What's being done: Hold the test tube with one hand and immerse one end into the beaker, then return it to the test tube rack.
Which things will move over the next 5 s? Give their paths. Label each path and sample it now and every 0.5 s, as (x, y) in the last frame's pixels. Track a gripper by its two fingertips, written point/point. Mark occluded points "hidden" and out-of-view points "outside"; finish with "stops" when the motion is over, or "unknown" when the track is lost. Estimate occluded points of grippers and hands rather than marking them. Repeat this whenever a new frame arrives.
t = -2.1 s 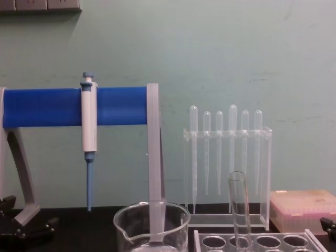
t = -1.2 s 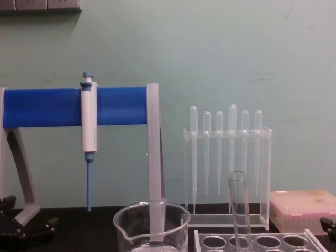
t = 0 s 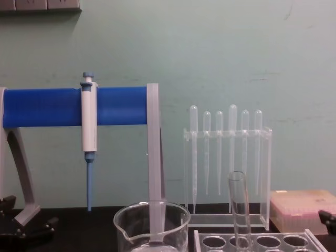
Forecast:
glass test tube: (242, 233) (242, 233) (242, 233) (242, 233) (242, 233) (242, 233) (242, 233) (242, 233) (242, 234) (244, 231) (250, 206)
robot's right gripper: (324, 216)/outside (329, 180)/outside outside (315, 246)/(315, 195) (269, 250)/(273, 203) (232, 238)/(243, 193) (229, 239)/(240, 195) (229, 231)/(237, 201) (234, 220)/(237, 209) (235, 219)/(238, 208) (244, 183)/(248, 176)

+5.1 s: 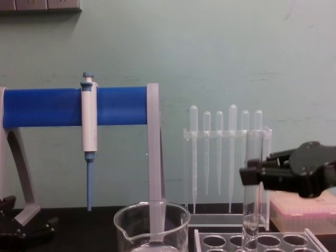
glass test tube: (251, 200) (254, 172) (256, 144) (257, 133) stops
robot's right gripper: (246, 177)/(250, 170) (253, 139)/(257, 134) (254, 109)/(258, 105) (253, 103)/(257, 99) stops

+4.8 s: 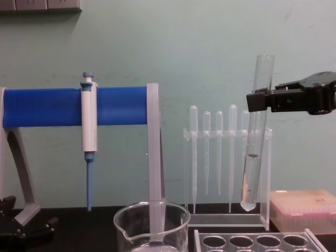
glass test tube: (257, 133) (257, 133) (257, 133) (257, 133) (257, 133) (257, 133) (257, 133) (257, 133) (257, 133) (257, 133) (234, 129)

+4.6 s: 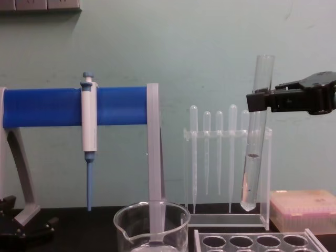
glass test tube: (257, 133) (228, 128) (200, 123) (176, 131) (161, 158) (160, 182) (161, 199) (163, 212) (163, 221) (164, 226) (164, 226)
robot's right gripper: (253, 105)/(257, 100) (246, 95)/(250, 91) (198, 81)/(204, 78) (165, 94)/(171, 91) (155, 127)/(161, 123) (153, 155)/(160, 150) (153, 171)/(159, 165) (155, 187)/(162, 180) (154, 201)/(161, 193) (155, 204)/(162, 197) (155, 204)/(162, 197)

